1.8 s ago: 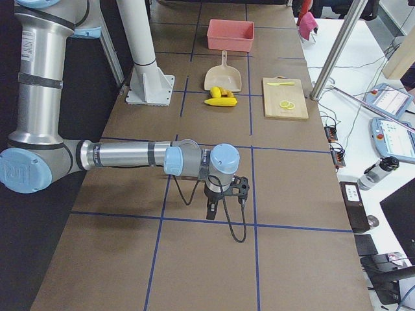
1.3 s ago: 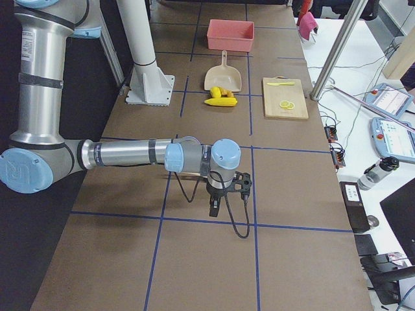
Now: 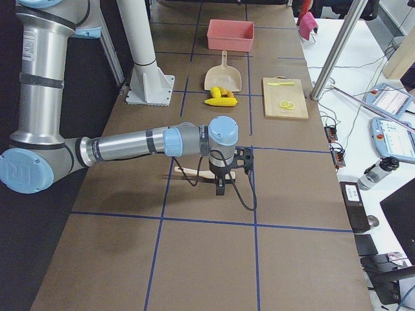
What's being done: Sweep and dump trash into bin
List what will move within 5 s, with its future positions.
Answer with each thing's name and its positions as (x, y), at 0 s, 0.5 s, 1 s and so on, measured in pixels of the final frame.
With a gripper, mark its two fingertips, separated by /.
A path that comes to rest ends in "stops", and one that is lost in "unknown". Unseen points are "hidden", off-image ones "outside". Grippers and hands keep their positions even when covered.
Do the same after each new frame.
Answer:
beige hand brush with black bristles: (207, 175) (207, 175) (207, 175) (207, 175) (207, 172) (208, 163) (209, 154) (211, 144) (214, 133) (216, 123) (218, 115)
robot's left gripper: (244, 4)/(239, 9) (244, 28)/(236, 31) (243, 43)/(233, 46) (242, 45)/(233, 49) (242, 46)/(232, 50) (242, 47)/(232, 51) (240, 50)/(228, 53) (236, 55)/(224, 56) (233, 62)/(220, 62) (230, 65)/(218, 65) (227, 65)/(222, 65)
robot's right gripper: (219, 170)/(219, 191) (211, 158)/(213, 178) (201, 152)/(201, 170) (194, 155)/(191, 172) (191, 161)/(188, 177) (189, 167)/(187, 178) (189, 161)/(189, 166) (191, 139)/(191, 144) (194, 126)/(194, 131) (199, 115)/(199, 119) (199, 113)/(199, 116)

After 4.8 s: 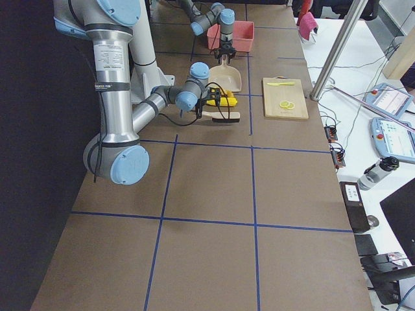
beige hand brush with black bristles: (218, 117) (218, 114) (218, 111) (217, 106) (215, 102) (213, 97) (216, 94) (220, 91) (223, 101) (227, 111) (221, 134)
beige dustpan: (223, 75) (225, 75) (226, 75) (226, 77) (226, 79) (226, 82) (225, 83) (225, 84) (233, 75) (241, 65) (247, 41)
yellow corn cob: (221, 102) (221, 102) (220, 102) (221, 98) (222, 95) (223, 92) (224, 89) (224, 86) (231, 78) (237, 70) (244, 46)
small yellow lemon-like piece: (215, 93) (215, 93) (215, 93) (216, 90) (216, 88) (216, 86) (216, 85) (217, 83) (223, 75) (229, 67) (236, 44)
orange-brown ginger piece: (227, 93) (228, 92) (228, 91) (228, 90) (228, 88) (228, 87) (231, 86) (235, 85) (242, 76) (248, 67) (253, 41)
robot's left gripper: (228, 65)/(219, 65) (229, 65)/(224, 65) (230, 64)/(225, 64) (230, 65)/(225, 65) (230, 67)/(225, 67) (228, 70)/(224, 70) (228, 73)/(223, 73) (228, 73)/(223, 74) (230, 72)/(225, 73) (238, 57)/(233, 58) (243, 34)/(239, 35)
robot's right gripper: (199, 114)/(199, 118) (199, 111)/(199, 115) (200, 107)/(199, 111) (195, 103)/(195, 107) (193, 99)/(192, 102) (195, 94)/(194, 97) (196, 90)/(195, 93) (201, 88)/(200, 91) (208, 88)/(208, 91) (207, 108)/(206, 112) (201, 130)/(200, 134)

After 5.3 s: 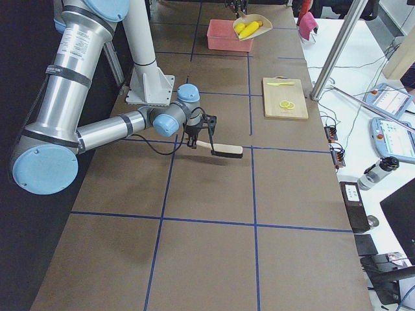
beige hand brush with black bristles: (217, 150) (216, 155) (214, 160) (215, 160) (216, 158) (217, 156) (218, 155) (220, 155) stops
beige dustpan: (251, 25) (248, 16) (245, 7) (243, 4) (243, 3) (245, 5) (248, 10) (234, 34) (220, 59) (217, 68) (215, 74)
yellow corn cob: (249, 30) (245, 21) (240, 12) (238, 23) (237, 38) hidden hidden hidden hidden hidden hidden
small yellow lemon-like piece: (240, 28) (237, 18) (235, 8) (231, 17) (227, 31) (224, 35) stops
orange-brown ginger piece: (256, 24) (253, 14) (250, 4) (244, 13) (237, 27) (237, 33) (238, 37) stops
robot's left gripper: (242, 20)/(238, 21) (239, 6)/(235, 7) outside outside outside outside outside (241, 25)/(237, 25) (224, 49)/(220, 49) (219, 59)/(215, 59) (219, 62)/(215, 62)
robot's right gripper: (196, 143)/(195, 147) (193, 153)/(192, 157) (193, 155)/(192, 160) (193, 155)/(192, 159) (195, 153)/(194, 157) (195, 151)/(194, 156) (197, 149)/(196, 154) (201, 147)/(200, 151) (203, 149)/(202, 153) stops

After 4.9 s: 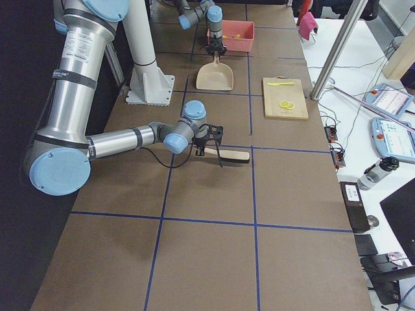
beige hand brush with black bristles: (223, 155) (222, 156) (220, 157) (217, 162) (212, 170) (208, 179) (205, 184) stops
robot's left gripper: (219, 62)/(215, 62) (221, 62)/(214, 62) (229, 51)/(216, 53) (242, 31)/(229, 35) (246, 25)/(234, 30) (246, 25)/(233, 30) (245, 25)/(233, 30) (245, 25)/(233, 30) (247, 19)/(235, 25) outside/(240, 5) outside
robot's right gripper: (204, 150)/(203, 155) (204, 150)/(203, 154) (203, 150)/(202, 155) (193, 156)/(192, 160) (183, 168)/(182, 173) (184, 177)/(183, 182) (186, 179)/(185, 184) (187, 178)/(186, 188) (194, 167)/(191, 185) (202, 178)/(200, 198) (212, 186)/(214, 208)

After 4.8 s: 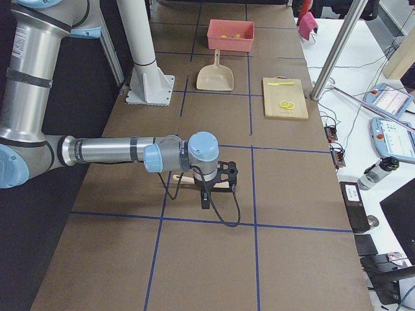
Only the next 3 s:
robot's right gripper: (207, 183)/(207, 205) (215, 186)/(217, 208) (217, 191)/(218, 214) (219, 196)/(220, 219) (219, 200)/(220, 223) (221, 195)/(224, 217) (226, 189)/(229, 211)

